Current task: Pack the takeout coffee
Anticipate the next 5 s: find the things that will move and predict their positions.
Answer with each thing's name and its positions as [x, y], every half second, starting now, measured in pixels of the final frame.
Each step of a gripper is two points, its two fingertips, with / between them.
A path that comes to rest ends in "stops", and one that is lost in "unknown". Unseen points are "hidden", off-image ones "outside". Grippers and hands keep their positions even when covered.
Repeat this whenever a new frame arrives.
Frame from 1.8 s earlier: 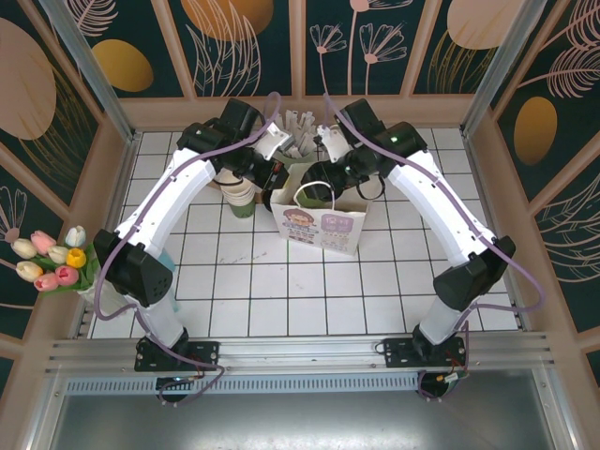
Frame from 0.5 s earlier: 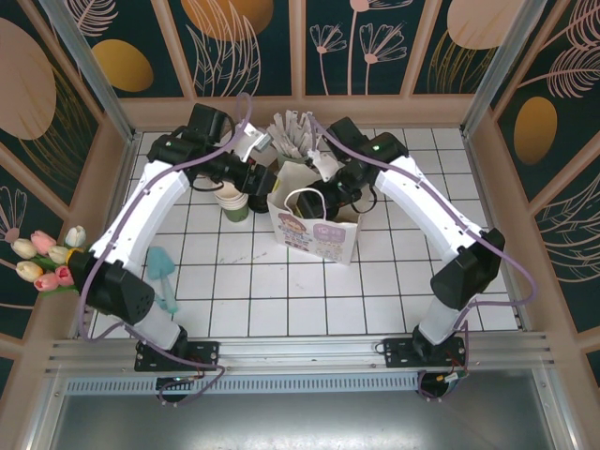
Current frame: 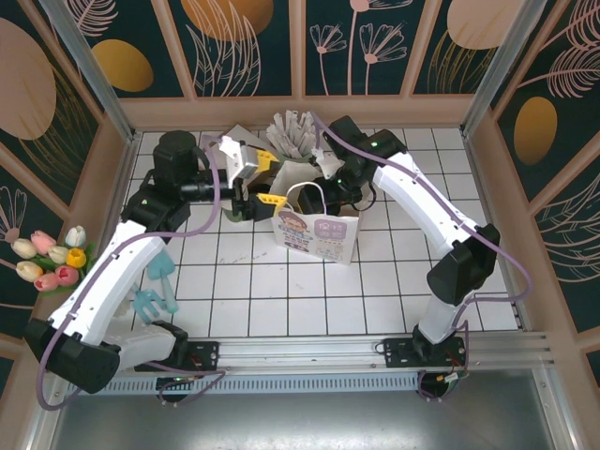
green coffee cup with black lid: [312, 202] [314, 199] [314, 199] [318, 200] [315, 207] [312, 215] [310, 220] [310, 225] [314, 228] [318, 231] [319, 232]
robot's left gripper: [278, 166]/[285, 199] [295, 197]/[295, 198] [282, 165]/[294, 199] [293, 204]/[293, 204] [288, 186]/[290, 206] [253, 149]/[274, 170] [270, 180]/[285, 186] [280, 172]/[280, 172] [282, 167]/[282, 167] [282, 168]/[282, 168] [277, 172]/[278, 173]
robot's right gripper: [306, 211]/[331, 205] [309, 206]/[335, 202] [309, 206]/[335, 202] [312, 204]/[338, 200] [309, 226]/[334, 216] [309, 223]/[334, 211] [308, 215]/[333, 202] [304, 233]/[326, 215] [311, 240]/[335, 225] [312, 244]/[336, 229] [308, 247]/[332, 233]

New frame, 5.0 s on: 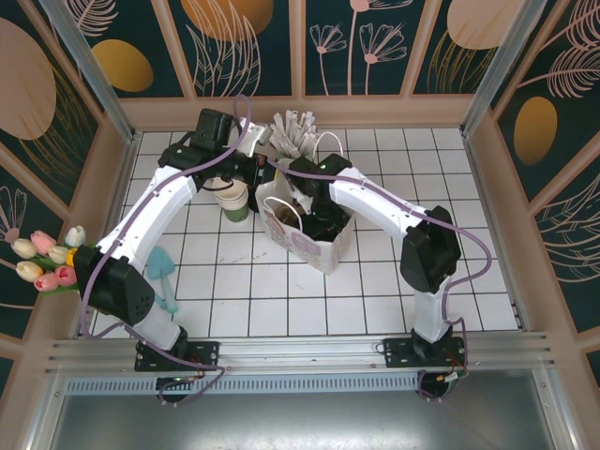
robot's right gripper: [308, 246]/[333, 233] [308, 241]/[333, 228] [304, 235]/[329, 222] stops

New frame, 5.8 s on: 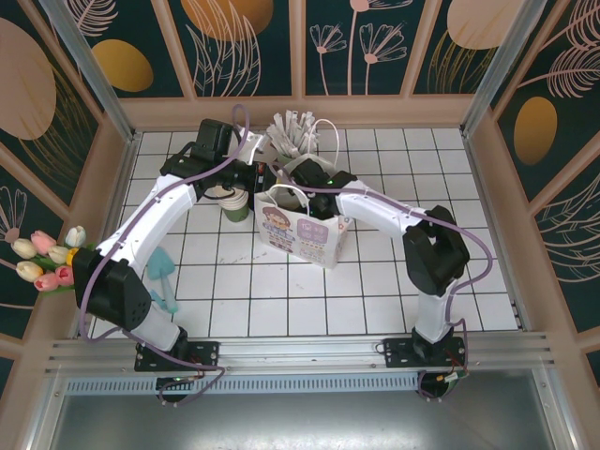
robot's right gripper: [299, 231]/[321, 218] [299, 231]/[321, 217] [304, 232]/[326, 218] [304, 232]/[326, 219] [303, 228]/[326, 215] [296, 220]/[322, 203] [291, 210]/[315, 189] [292, 212]/[315, 190] [289, 195]/[314, 172] [290, 164]/[316, 133] [314, 147]/[345, 121]

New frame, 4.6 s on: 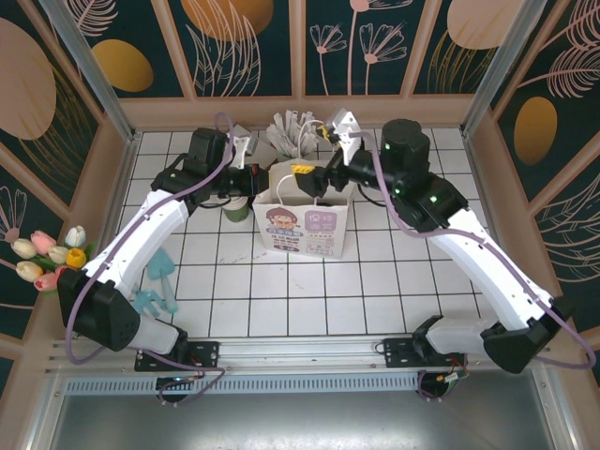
paper-wrapped straw: [304, 137] [304, 137] [304, 137] [304, 137] [304, 137] [304, 136] [307, 106] [273, 93] [296, 128] [313, 154] [308, 147]
robot's left gripper: [270, 182]/[270, 182] [268, 181]/[268, 181] [267, 191]/[272, 190] [279, 191]/[284, 189] [274, 193]/[284, 190] [270, 190]/[282, 187] [254, 178]/[270, 176] [233, 161]/[262, 161] [200, 154]/[233, 151] [188, 160]/[222, 150] [185, 162]/[217, 148]
robot's right gripper: [293, 167]/[317, 134] [329, 132]/[364, 114] [339, 108]/[357, 110] [309, 108]/[320, 107] [306, 114]/[311, 113] [306, 108]/[306, 108] [313, 74]/[313, 74] [292, 57]/[292, 56] [330, 99]/[330, 99] [315, 131]/[316, 131] [326, 116]/[326, 116]

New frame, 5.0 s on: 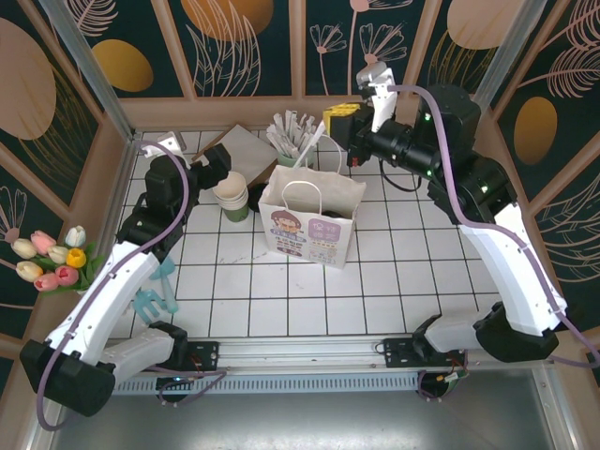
paper-wrapped straw: [308, 147] [302, 178] [314, 212] hidden hidden hidden hidden hidden hidden hidden hidden
white paper napkin: [236, 157] [236, 157] [236, 157] [237, 157] [238, 157] [237, 154] [232, 139] [226, 125] [223, 116] [222, 117] [224, 140]
robot's left gripper: [185, 162]/[218, 148] [181, 162]/[214, 147] [181, 154]/[209, 137] [210, 148]/[230, 141] [210, 166]/[228, 163] [217, 164]/[221, 163] [211, 150]/[211, 150] [198, 120]/[198, 120] [191, 80]/[191, 80] [197, 70]/[197, 70] [211, 129]/[211, 128]
robot's right gripper: [326, 116]/[326, 115] [303, 153]/[303, 152] [311, 187]/[328, 177] [325, 146]/[362, 139] [329, 135]/[368, 130] [332, 133]/[371, 128] [332, 136]/[371, 131] [324, 137]/[361, 130] [296, 130]/[330, 107] [259, 145]/[274, 104] [244, 160]/[249, 117]

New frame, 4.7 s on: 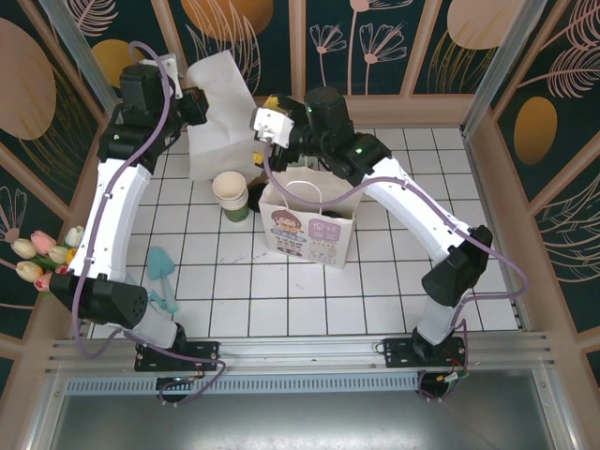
white paper napkin: [221, 117] [227, 152] [231, 169] [231, 167] [230, 165] [232, 160] [242, 148] [237, 130] [241, 127] [268, 142] [303, 167]
robot's left gripper: [201, 97]/[201, 97] [214, 148]/[214, 148] [196, 163]/[222, 161] [210, 186]/[240, 209] [212, 192]/[230, 210] [219, 194]/[219, 194] [205, 106]/[205, 106] [219, 87]/[219, 88] [227, 90]/[228, 90] [253, 97]/[253, 97] [275, 135]/[276, 135]
robot's right gripper: [255, 153]/[265, 111] [246, 162]/[251, 120] [254, 171]/[260, 129] [257, 165]/[266, 121] [257, 164]/[265, 121] [259, 166]/[269, 122] [275, 126]/[299, 84] [257, 146]/[270, 103] [247, 124]/[251, 117] [303, 111]/[303, 111] [319, 147]/[319, 146]

